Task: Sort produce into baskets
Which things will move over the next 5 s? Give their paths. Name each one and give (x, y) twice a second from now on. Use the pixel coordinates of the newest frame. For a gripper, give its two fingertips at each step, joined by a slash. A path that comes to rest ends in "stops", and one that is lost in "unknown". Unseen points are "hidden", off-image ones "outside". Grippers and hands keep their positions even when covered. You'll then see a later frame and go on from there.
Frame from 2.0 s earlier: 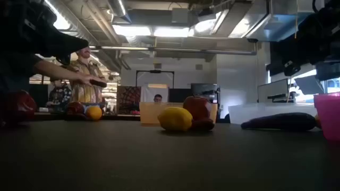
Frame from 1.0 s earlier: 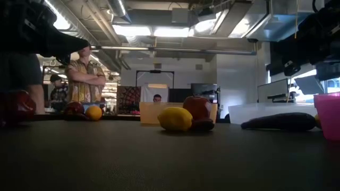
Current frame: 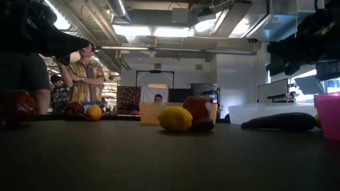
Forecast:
red apple: (197, 110) (197, 110) (197, 110) (197, 110) (197, 110) (197, 110) (197, 110) (197, 110) (196, 110) (197, 106) (207, 88)
left gripper: (88, 41)/(88, 45) (88, 39)/(88, 42) (91, 44)/(91, 47) (92, 46)/(92, 51) (92, 45)/(93, 54) stops
right gripper: (267, 48)/(267, 67) (265, 49)/(267, 67) (262, 41)/(262, 50) (250, 39)/(251, 50) (228, 49)/(230, 55) (206, 69)/(208, 71) (198, 88)/(201, 89) (191, 98)/(194, 99) (190, 102)/(194, 103) (191, 101)/(195, 102) (201, 82)/(208, 82)

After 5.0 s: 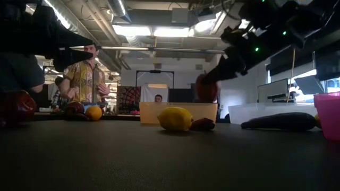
red apple: (207, 88) (229, 77) (241, 85) (244, 103) (245, 111) stops
left gripper: (92, 42)/(93, 55) (92, 42)/(93, 55) (92, 42)/(93, 55) (92, 42)/(93, 55) (92, 42)/(93, 55) (92, 42)/(93, 55) (92, 42)/(93, 55) (95, 40)/(96, 53) (102, 35)/(102, 48) (109, 30)/(109, 44) (115, 29)/(115, 42)
right gripper: (201, 82)/(208, 82) (222, 72)/(232, 71) (233, 82)/(246, 79) (235, 100)/(249, 97) (236, 108)/(250, 106) (235, 109)/(251, 107) (235, 102)/(250, 100) (233, 87)/(243, 86) (225, 72)/(231, 75) (218, 58)/(219, 64) (209, 58)/(208, 65)

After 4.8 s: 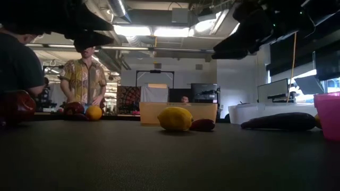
yellow lemon: (175, 119) (175, 119) (175, 119) (175, 119) (172, 111) (169, 102) (181, 78) (191, 94) hidden hidden hidden
orange plastic basket: (178, 114) (178, 114) (178, 114) (178, 114) (178, 114) (178, 114) (178, 114) (178, 114) (182, 114) (186, 114) (191, 114)
left gripper: (113, 28)/(113, 41) (118, 30)/(118, 43) (123, 32)/(123, 46) (129, 34)/(127, 48) stops
right gripper: (214, 49)/(212, 57) (202, 71)/(202, 76) (191, 93)/(193, 94) (180, 116)/(183, 113) (176, 109)/(180, 106) (172, 101)/(176, 99) (181, 77)/(185, 75) (189, 93)/(195, 92) (192, 102)/(202, 102) (194, 110)/(207, 110) (192, 100)/(203, 100)

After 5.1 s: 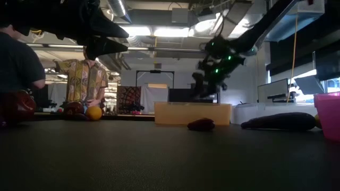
orange fruit: (93, 113) (93, 113) (93, 113) (93, 113) (93, 113) (93, 113) (93, 113) (95, 113) (119, 89) (145, 59) (164, 33)
left gripper: (129, 36)/(127, 49) (130, 43)/(126, 54) (116, 64)/(121, 69) (103, 83)/(115, 84) (96, 90)/(108, 91) (90, 100)/(103, 103) (87, 108)/(101, 111) (90, 108)/(101, 112) (112, 84)/(123, 86) (141, 53)/(140, 58) (163, 25)/(153, 35)
right gripper: (191, 97)/(201, 97) (192, 57)/(198, 60) (189, 53)/(194, 58) (187, 50)/(190, 56) (188, 51)/(191, 57) (189, 53)/(192, 59) (190, 54)/(193, 60) (190, 54)/(193, 60) (189, 54)/(192, 60) (183, 41)/(187, 48) (171, 30)/(178, 33)

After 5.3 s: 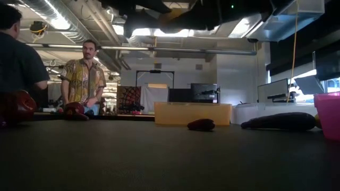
orange fruit: (172, 21) (172, 19) (178, 35) (186, 55) (193, 71) hidden hidden hidden hidden hidden hidden
left gripper: (171, 11)/(160, 24) (171, 9)/(160, 23) (153, 26)/(148, 34) (130, 46)/(134, 47) (112, 63)/(123, 58) (113, 62)/(124, 58) (114, 62)/(125, 57) (114, 62)/(125, 57) (109, 64)/(119, 60) (95, 70)/(101, 64) (77, 73)/(81, 68)
right gripper: (161, 28)/(171, 24) (162, 23)/(172, 22) (170, 38)/(179, 37) (178, 58)/(188, 56) (187, 77)/(196, 74) (192, 91)/(202, 89) (198, 105)/(208, 104) (197, 105)/(209, 105) (195, 74)/(204, 77) (201, 60)/(205, 63) (204, 61)/(206, 62)

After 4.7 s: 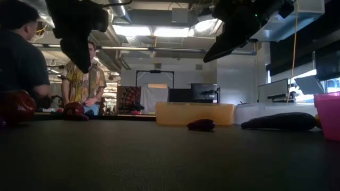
dark red apple: (18, 107) (18, 107) (18, 107) (18, 107) (18, 107) (19, 106) (38, 91) (100, 59) (140, 43) (177, 27) (180, 28)
left gripper: (86, 73)/(89, 66) (69, 73)/(74, 69) (52, 74)/(60, 71) (30, 82)/(41, 79) (6, 103)/(22, 97) (4, 114)/(19, 107) (24, 104)/(38, 96) (95, 77)/(105, 68) (140, 42)/(137, 47) (181, 9)/(166, 29) (186, 7)/(164, 30)
right gripper: (203, 60)/(206, 62) (204, 61)/(206, 62) (204, 61)/(206, 63) (204, 62)/(206, 63) (204, 62)/(206, 63) (204, 62)/(206, 63) (204, 61)/(206, 63) (202, 60)/(205, 61) (186, 47)/(196, 50) (171, 35)/(187, 40) (173, 35)/(189, 40)

